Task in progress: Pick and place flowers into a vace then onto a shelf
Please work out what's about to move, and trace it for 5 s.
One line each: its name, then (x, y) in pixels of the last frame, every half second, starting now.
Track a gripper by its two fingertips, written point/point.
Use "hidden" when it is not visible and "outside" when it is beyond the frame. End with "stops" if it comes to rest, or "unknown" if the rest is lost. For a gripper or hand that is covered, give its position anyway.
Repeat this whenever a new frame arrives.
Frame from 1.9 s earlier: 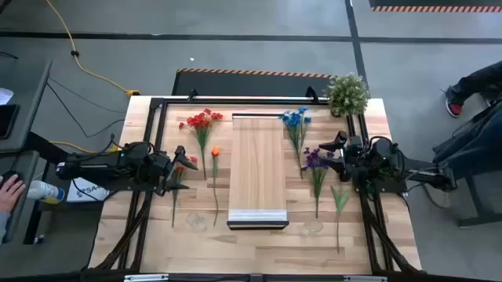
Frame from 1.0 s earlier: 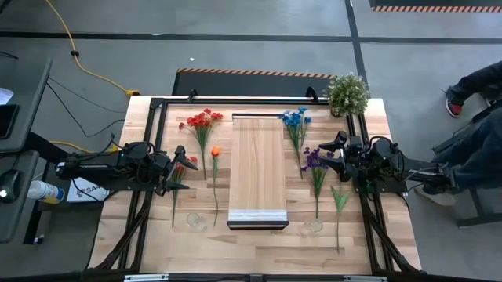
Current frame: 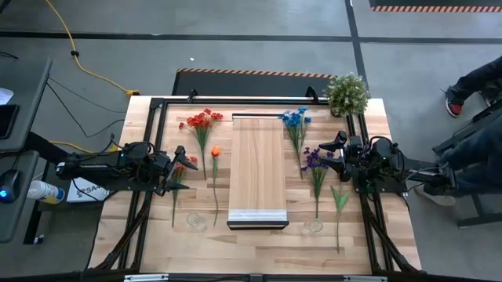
robot's left gripper: (198, 170)/(188, 189) (197, 174)/(188, 185) (191, 160)/(180, 168) (168, 137)/(153, 148) (171, 127)/(163, 135) (174, 117)/(178, 124) (168, 119)/(183, 123) (169, 118)/(185, 122) (176, 127)/(194, 132) stops
robot's right gripper: (318, 159)/(317, 147) (318, 159)/(317, 147) (325, 153)/(321, 142) (352, 132)/(344, 123) (363, 126)/(353, 117) (365, 126)/(355, 117) stops

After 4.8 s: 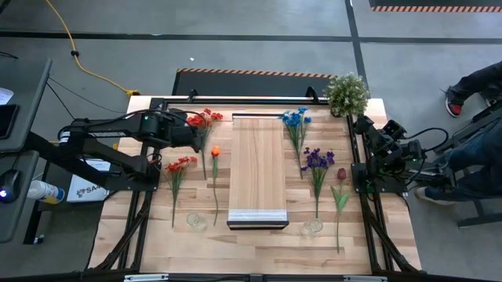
robot's left gripper: (176, 129)/(196, 134) (171, 132)/(191, 135) (183, 128)/(201, 130) (186, 133)/(202, 133) (191, 139)/(207, 139) (191, 136)/(207, 136) (191, 145)/(207, 144) (193, 141)/(208, 140) (191, 139)/(207, 138) (192, 139)/(206, 139) (197, 137)/(203, 136)

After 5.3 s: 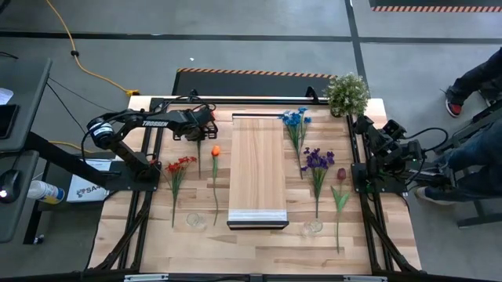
red flower bouquet: (199, 136) (201, 134) (201, 130) (199, 121) (194, 105) (191, 94) (189, 88) (186, 83) (188, 85) (190, 92) (187, 97)
robot's left gripper: (199, 137)/(202, 136) (203, 136)/(205, 136) (204, 132)/(206, 132) (200, 122)/(202, 122) (195, 108)/(197, 107) (190, 88)/(192, 88) (191, 87)/(192, 87) (189, 86)/(190, 86) (193, 91)/(194, 91) (195, 98)/(195, 99) (192, 105)/(192, 106)

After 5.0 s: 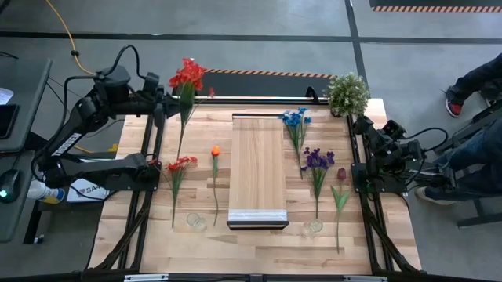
red flower bouquet: (187, 97) (188, 107) (197, 128) (197, 143) (188, 153) (181, 164) (171, 175) (172, 186) (179, 187) (184, 188) (185, 190)
robot's left gripper: (192, 105)/(192, 106) (194, 115)/(194, 117) (203, 132)/(204, 134) (202, 149)/(203, 151) (194, 159)/(194, 161) (187, 169)/(187, 171) (177, 181)/(177, 183) (181, 191)/(181, 194) (190, 189)/(191, 191) (192, 192)/(192, 195) (192, 193)/(193, 195)

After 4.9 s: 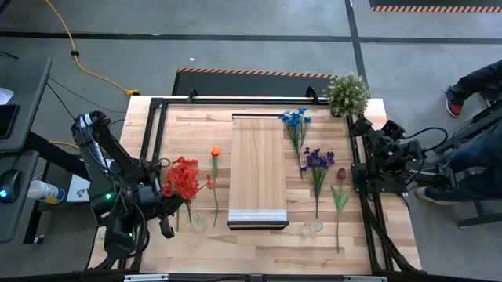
red flower bouquet: (184, 189) (188, 195) (187, 193) (184, 188) (186, 189) (187, 191) (190, 194) (193, 199) (196, 203) stops
robot's left gripper: (192, 192)/(193, 194) (196, 198)/(196, 201) (194, 196)/(195, 198) (191, 190)/(192, 192) (193, 191)/(194, 193) (194, 193)/(195, 195) (196, 196)/(197, 198) (199, 201)/(199, 203) (201, 205)/(202, 207) (201, 207)/(203, 210) (201, 209)/(203, 213)

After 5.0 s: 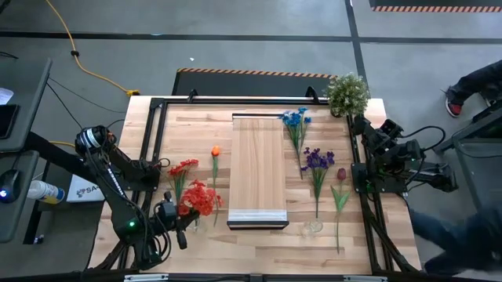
robot's left gripper: (201, 209)/(203, 213) (201, 209)/(203, 214) (200, 207)/(204, 217) (199, 205)/(204, 221) (198, 206)/(203, 223) (194, 207)/(198, 224) (184, 214)/(186, 232) (179, 217)/(181, 234) (167, 218)/(173, 231) (156, 206)/(168, 214) (151, 198)/(166, 202)

